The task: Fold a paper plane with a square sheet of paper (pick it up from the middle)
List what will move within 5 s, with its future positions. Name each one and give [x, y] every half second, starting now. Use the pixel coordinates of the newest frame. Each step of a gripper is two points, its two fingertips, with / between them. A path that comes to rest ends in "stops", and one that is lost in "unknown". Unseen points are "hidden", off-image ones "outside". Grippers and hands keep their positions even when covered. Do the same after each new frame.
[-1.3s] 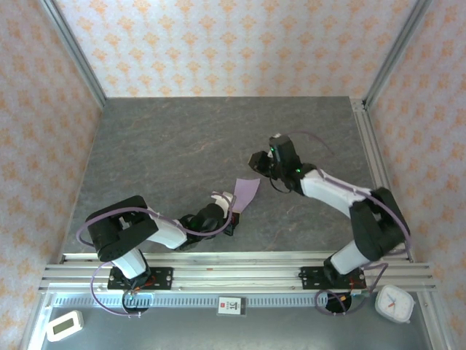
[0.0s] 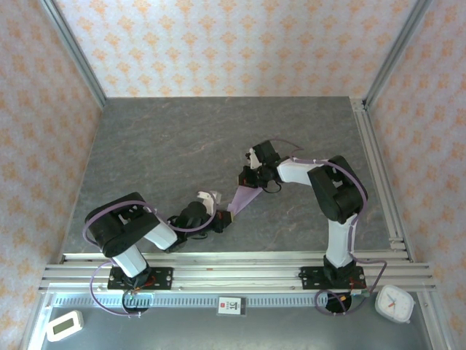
robot's right gripper: [240, 184]/[240, 184] [239, 184]/[239, 184] [239, 183]/[239, 183] [240, 170]/[246, 171] [244, 192]/[248, 192] [243, 174]/[247, 174] [244, 172]/[244, 172] [244, 188]/[244, 188] [245, 188]/[245, 188] [243, 196]/[243, 196] [248, 167]/[248, 167]

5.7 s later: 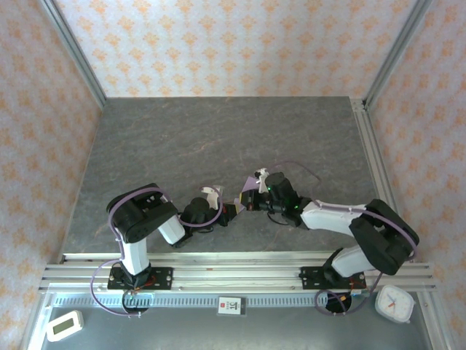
purple folded paper: [249, 194] [250, 195] [250, 196] [252, 195] [253, 193] [254, 193] [255, 193] [256, 193] [257, 194] stops
robot's right gripper: [240, 197]/[240, 197] [239, 194]/[239, 194] [240, 196]/[240, 196] [242, 187]/[242, 187] [252, 190]/[252, 190] [246, 200]/[246, 200] [246, 195]/[246, 195] [248, 195]/[248, 195] [251, 199]/[251, 199] [254, 167]/[263, 169] [262, 179]/[273, 185]

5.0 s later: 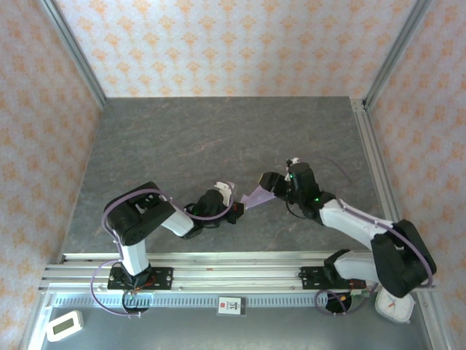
purple folded paper: [259, 196] [257, 196] [255, 197] [251, 197] [247, 196] [247, 195] [246, 192] [246, 194] [247, 192] stops
robot's left gripper: [244, 206]/[244, 206] [244, 205]/[244, 205] [244, 206]/[244, 206] [237, 206]/[244, 209] [230, 204]/[244, 210] [227, 200]/[243, 208] [223, 203]/[239, 214] [227, 200]/[238, 208] [237, 206]/[237, 206] stops
robot's right gripper: [262, 179]/[273, 185] [264, 189]/[273, 201] [254, 187]/[263, 198] [255, 190]/[263, 200] [255, 194]/[262, 202] [257, 199]/[258, 199] [257, 194]/[257, 194] [258, 198]/[258, 198] [257, 195]/[257, 195] [258, 176]/[264, 180] [261, 189]/[266, 193]

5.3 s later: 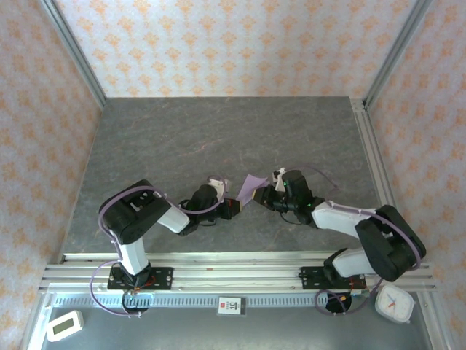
purple folded paper: [249, 190] [251, 189] [253, 189] [254, 188] [254, 187] [253, 187] [253, 188] [254, 190] [258, 192] [260, 191] [262, 190]
robot's right gripper: [253, 196]/[256, 197] [242, 192]/[243, 192] [245, 191]/[246, 191] [248, 194]/[248, 194] [248, 194]/[248, 194] [247, 193]/[247, 193] [247, 193]/[247, 193] [247, 193]/[247, 193] [260, 192]/[260, 192] [276, 191]/[276, 191] [281, 189]/[281, 189]

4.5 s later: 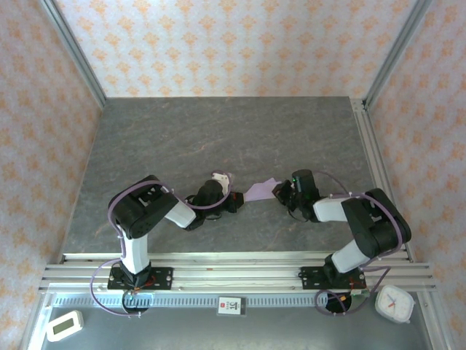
purple folded paper: [260, 191] [262, 190] [274, 186] [278, 185] [277, 187] [274, 195] [272, 199] [273, 200] [273, 199] [270, 194] [268, 192]
robot's left gripper: [243, 198]/[243, 198] [243, 197]/[243, 197] [233, 199]/[233, 199] [248, 162]/[249, 162] [265, 171]/[269, 172] [264, 197]/[269, 199] [264, 198]/[269, 199] [240, 191]/[248, 190] [245, 190]/[256, 189] [251, 189]/[261, 187] [256, 187]/[265, 185]
robot's right gripper: [275, 191]/[275, 191] [281, 190]/[281, 190] [297, 181]/[297, 181] [300, 191]/[300, 191] [298, 192]/[298, 192] [293, 187]/[293, 187] [278, 183]/[283, 189] [274, 189]/[284, 196] [278, 198]/[278, 198] [275, 190]/[275, 190] [273, 190]/[273, 190]

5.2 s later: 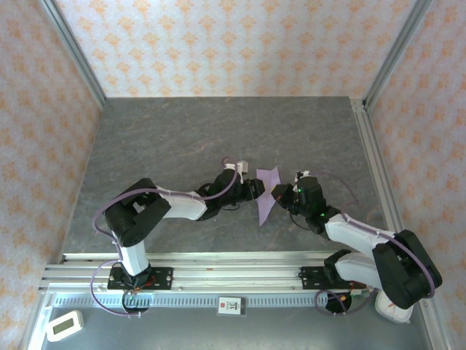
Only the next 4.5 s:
purple folded paper: [267, 192] [261, 187] [242, 185] [229, 192] [231, 192] stops
robot's left gripper: [259, 186]/[264, 185] [263, 186]/[263, 186] [232, 174]/[233, 174] [222, 186]/[226, 186] [216, 186]/[231, 189] [222, 178]/[245, 180] [231, 180]/[252, 183] [223, 189]/[242, 190] [223, 189]/[243, 190] [220, 161]/[245, 161]
robot's right gripper: [272, 190]/[272, 190] [270, 188]/[274, 191] [272, 186]/[280, 192] [272, 192]/[280, 198] [272, 191]/[279, 197] [272, 191]/[279, 197] [272, 192]/[279, 198] [272, 193]/[278, 199] [271, 192]/[279, 198] [270, 178]/[281, 186]

